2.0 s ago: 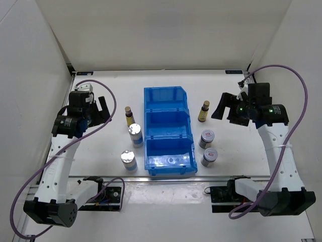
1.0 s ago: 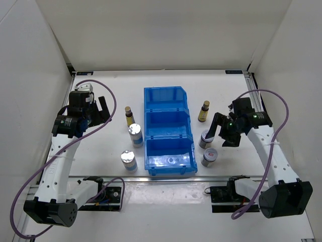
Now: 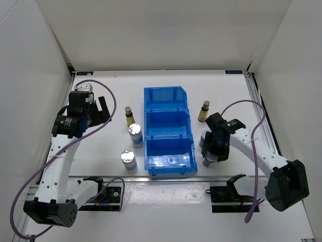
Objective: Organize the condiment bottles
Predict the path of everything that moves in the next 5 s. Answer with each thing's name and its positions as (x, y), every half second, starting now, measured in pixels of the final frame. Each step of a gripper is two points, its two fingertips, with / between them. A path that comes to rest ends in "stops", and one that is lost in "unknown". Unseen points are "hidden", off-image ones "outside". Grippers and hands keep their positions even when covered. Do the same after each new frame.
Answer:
dark spice jar with labelled lid: (209, 157) (202, 148) hidden (179, 156) stops
dark spice jar with labelled lid: (206, 139) hidden hidden hidden (206, 139) (206, 139) (206, 139) (206, 139) (208, 120) (167, 140) (161, 149)
robot's right gripper: (204, 157)/(217, 160) (203, 154)/(216, 155) (176, 151)/(190, 148) (174, 158)/(186, 155) (172, 158)/(190, 153) (198, 130)/(218, 130) (200, 136)/(218, 137) (201, 138)/(213, 139) (205, 122)/(219, 123) (165, 142)/(177, 135) (158, 155)/(169, 148)

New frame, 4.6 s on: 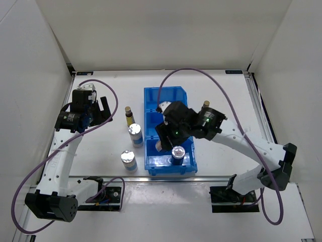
dark spice jar with labelled lid: (163, 143) (161, 150) (159, 155) stops
silver-lidded shaker with blue label: (136, 135) (136, 135) (136, 135) (136, 135) (136, 135) (136, 135) (136, 135) (136, 135) (136, 134) (143, 123) (165, 101)
robot's left gripper: (92, 121)/(110, 117) (92, 121)/(110, 117) (92, 121)/(110, 117) (90, 123)/(108, 119) (91, 126)/(109, 122) (88, 125)/(107, 121) (84, 125)/(103, 120) stops
robot's right gripper: (163, 147)/(174, 139) (158, 156)/(168, 149) (155, 159)/(165, 152) (150, 138)/(168, 129) (192, 102)/(213, 100) (177, 127)/(193, 123) (143, 135)/(158, 126) (129, 133)/(143, 124) (133, 133)/(141, 127) (134, 125)/(144, 118) (167, 97)/(179, 92)

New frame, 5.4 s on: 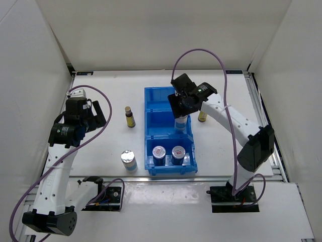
silver-lidded shaker with blue label: (129, 161) (129, 161) (129, 161) (129, 161) (129, 161) (129, 161) (129, 161) (129, 161) (127, 159) (135, 134) (146, 127)
robot's left gripper: (84, 126)/(102, 120) (86, 125)/(105, 120) (87, 125)/(105, 120) (91, 126)/(110, 121) (97, 126)/(113, 123) (112, 151)/(126, 146) (114, 156)/(131, 151) (119, 160)/(137, 156) (121, 158)/(134, 155) (129, 118)/(143, 115) (144, 111)/(158, 111)
robot's right gripper: (176, 116)/(187, 112) (174, 120)/(185, 117) (172, 122)/(186, 118) (166, 117)/(183, 109) (144, 143)/(157, 127) (165, 125)/(182, 112) (170, 126)/(187, 113) (173, 125)/(191, 113) (179, 126)/(196, 114) (185, 126)/(203, 115) (200, 126)/(220, 118)

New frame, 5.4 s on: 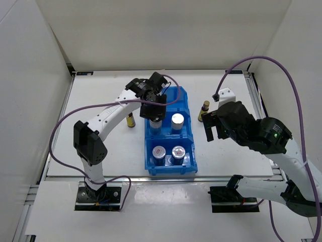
small bottle with yellow label: (130, 117) (130, 117) (130, 117) (130, 117) (130, 117) (131, 114) (137, 94) (147, 90) (154, 99) stops
robot's left gripper: (150, 119)/(163, 119) (151, 122)/(165, 123) (139, 111)/(157, 111) (118, 110)/(132, 107) (122, 113)/(133, 111) (125, 112)/(131, 111) (125, 99)/(131, 99) (144, 80)/(151, 79) (151, 96)/(157, 97) (151, 96)/(156, 96) (144, 95)/(159, 96)
robot's right gripper: (207, 129)/(228, 121) (209, 130)/(230, 123) (210, 130)/(232, 123) (210, 131)/(232, 124) (210, 132)/(231, 125) (210, 132)/(231, 125) (210, 133)/(231, 126) (209, 133)/(231, 126) (211, 134)/(233, 128) stops

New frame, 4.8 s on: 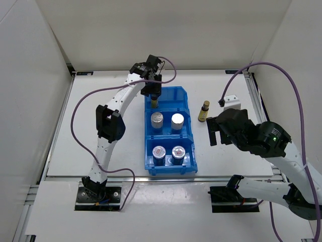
small bottle with yellow label: (204, 111) (204, 111) (204, 111) (204, 111) (204, 110) (205, 107) (188, 94) (177, 99) stops
robot's left gripper: (149, 96)/(158, 96) (133, 88)/(150, 89) (100, 119)/(119, 118) (99, 125)/(118, 124) (99, 125)/(118, 124) (99, 125)/(118, 124) (98, 124)/(117, 123) (98, 123)/(117, 122) stops
robot's right gripper: (212, 134)/(234, 129) (207, 126)/(228, 123) (196, 103)/(211, 103) (197, 104)/(211, 103) (202, 107)/(211, 107) (204, 104)/(209, 104) (183, 88)/(189, 87) (174, 99)/(180, 98) (173, 100)/(180, 98) (172, 96)/(188, 92) (192, 104)/(212, 101)

